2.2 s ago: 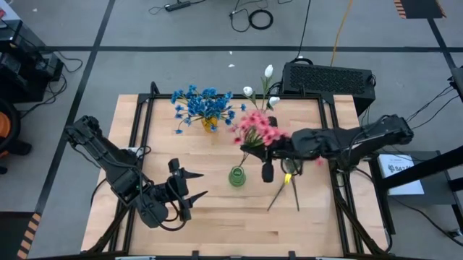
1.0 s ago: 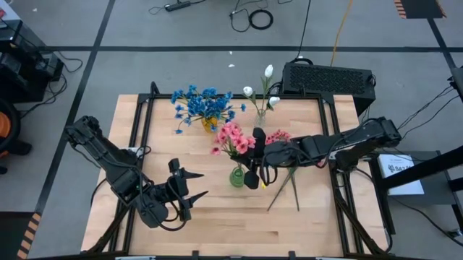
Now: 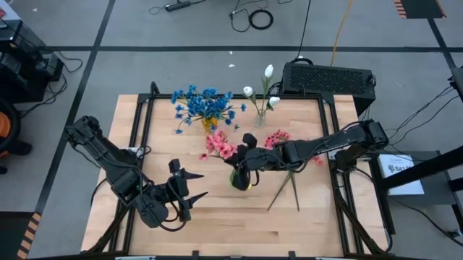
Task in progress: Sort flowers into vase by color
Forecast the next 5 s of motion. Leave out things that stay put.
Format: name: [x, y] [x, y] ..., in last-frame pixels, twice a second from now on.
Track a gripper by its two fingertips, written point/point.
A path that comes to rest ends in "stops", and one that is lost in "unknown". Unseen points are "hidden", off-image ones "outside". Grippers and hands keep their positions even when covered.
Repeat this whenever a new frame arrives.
pink flower bunch: [300, 164] [300, 164] [300, 164] [300, 164] [300, 164] [300, 164] [300, 164] [300, 164] [296, 160] [292, 155] [294, 155]
robot's right gripper: [225, 161]/[225, 160] [225, 165]/[225, 161] [227, 165]/[230, 155] [257, 160]/[261, 148] [282, 152]/[290, 145] [283, 164]/[292, 161] [287, 174]/[297, 172] [290, 169]/[299, 168] [293, 170]/[297, 170] [293, 162]/[293, 162] [295, 171]/[299, 170]

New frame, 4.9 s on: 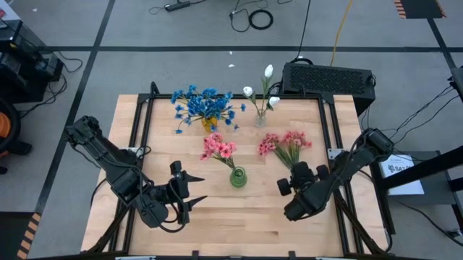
pink flower bunch: [294, 155] [294, 155] [291, 154] [287, 153] [282, 152] [276, 148] [265, 139] [239, 118] [236, 141] [236, 163] [245, 171]
robot's left gripper: [205, 180]/[207, 196] [205, 180]/[207, 196] [205, 180]/[208, 196] [205, 180]/[207, 196] [205, 180]/[207, 196] [206, 182]/[209, 198] [210, 185]/[212, 202] [222, 191]/[224, 208] [230, 188]/[232, 207] [224, 192]/[227, 211] [239, 191]/[242, 209]
robot's right gripper: [296, 170]/[298, 169] [289, 173]/[300, 170] [291, 171]/[299, 170] [293, 171]/[294, 171] [290, 171]/[290, 171] [283, 188]/[283, 188] [279, 167]/[279, 167] [250, 150]/[250, 150] [222, 158]/[222, 158] [241, 187]/[241, 187] [239, 185]/[239, 185]

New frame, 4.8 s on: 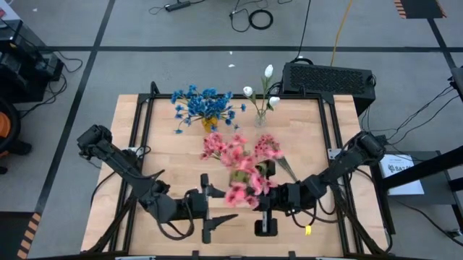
pink flower bunch: [245, 174] [246, 167] [249, 168] [252, 172] [260, 179] [270, 187] [279, 191] [279, 190] [273, 184] [273, 166] [273, 149]
robot's left gripper: [236, 196]/[237, 215] [240, 190]/[243, 207] [241, 197]/[242, 199] [234, 198]/[234, 199] [228, 203]/[228, 204] [227, 202]/[227, 203] [225, 201]/[225, 203] [208, 196]/[208, 212] [204, 193]/[205, 209] [204, 190]/[206, 206] [204, 187]/[206, 203]
robot's right gripper: [242, 189]/[242, 189] [239, 185]/[239, 185] [238, 185]/[239, 185] [239, 185]/[241, 179] [228, 201]/[232, 183] [230, 201]/[231, 191] [233, 197]/[233, 197] [246, 193]/[246, 193] [259, 174]/[259, 174] [256, 158]/[256, 158] [250, 157]/[250, 157]

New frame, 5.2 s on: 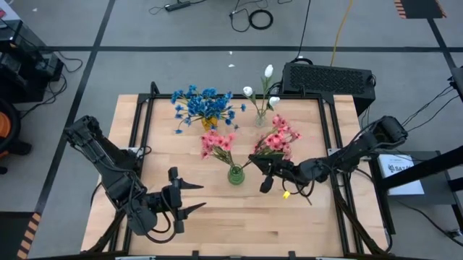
pink flower bunch: [273, 142] [272, 141] [272, 139] [268, 137] [263, 138] [259, 141] [257, 143] stops
robot's right gripper: [249, 156]/[249, 156] [249, 153]/[249, 153] [248, 151]/[248, 151] [244, 149]/[244, 149] [241, 150]/[241, 150] [239, 151]/[240, 150] [239, 154]/[243, 148] [258, 162]/[262, 150] [275, 177]/[280, 167] [284, 172]/[294, 163] [282, 172]/[291, 163]

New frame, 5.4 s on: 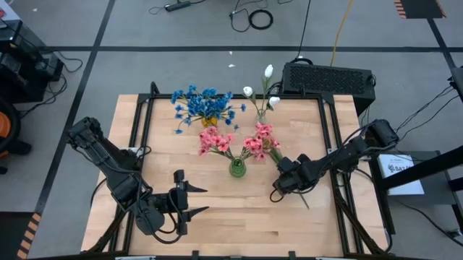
pink flower bunch: [276, 160] [271, 167] [270, 181] [257, 186] [239, 187] [221, 188] [227, 191] [230, 181] [228, 177] [223, 186] [219, 189]
robot's right gripper: [284, 175]/[289, 170] [288, 178]/[288, 178] [291, 197]/[291, 197] [287, 210]/[287, 210] [272, 183]/[272, 183] [240, 180]/[240, 180] [235, 180]/[235, 180] [234, 166]/[234, 166] [234, 166]/[234, 166] [232, 173]/[232, 173] [230, 174]/[230, 174]

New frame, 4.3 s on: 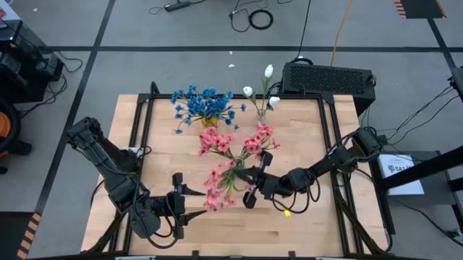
pink flower bunch: [225, 184] [221, 189] [217, 186] [216, 179] [219, 170] [220, 169] [222, 170] [222, 170] [221, 167] [225, 167] [233, 172]
robot's left gripper: [206, 195]/[206, 211] [206, 195]/[206, 211] [206, 195]/[206, 211] [205, 194]/[206, 210] [205, 194]/[206, 209] [204, 188]/[206, 203] [207, 176]/[211, 191] [206, 191]/[208, 208] [202, 195]/[203, 212] stops
robot's right gripper: [233, 170]/[233, 170] [230, 174]/[230, 174] [229, 173]/[229, 173] [229, 169]/[229, 168] [233, 168]/[236, 161] [235, 178]/[240, 168] [242, 194]/[248, 183] [231, 176]/[237, 166] [228, 168]/[231, 164] [235, 170]/[236, 169] [243, 173]/[243, 173]

